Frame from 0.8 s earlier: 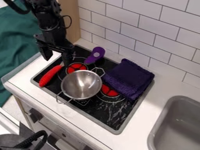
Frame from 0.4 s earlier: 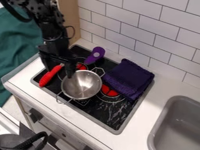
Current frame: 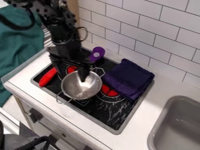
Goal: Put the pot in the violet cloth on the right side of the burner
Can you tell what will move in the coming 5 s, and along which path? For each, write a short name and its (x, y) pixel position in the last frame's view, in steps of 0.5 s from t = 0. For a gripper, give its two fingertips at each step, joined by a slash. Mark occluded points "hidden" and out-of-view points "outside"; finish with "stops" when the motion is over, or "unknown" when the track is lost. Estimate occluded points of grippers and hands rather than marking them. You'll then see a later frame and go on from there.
silver two-handled pot: (81, 85) (81, 85) (82, 85) (82, 84) (78, 81) (72, 72) (88, 65) (105, 66) (127, 70) (129, 76) (132, 79)
black robot gripper: (63, 77)/(83, 82) (74, 90)/(94, 98) (82, 94)/(98, 101) (87, 95)/(97, 100) (85, 90)/(93, 94) (81, 75)/(88, 78) (98, 68)/(104, 71) (116, 72)/(121, 74) (137, 76)/(143, 80) (134, 84)/(144, 90) (118, 78)/(141, 87)

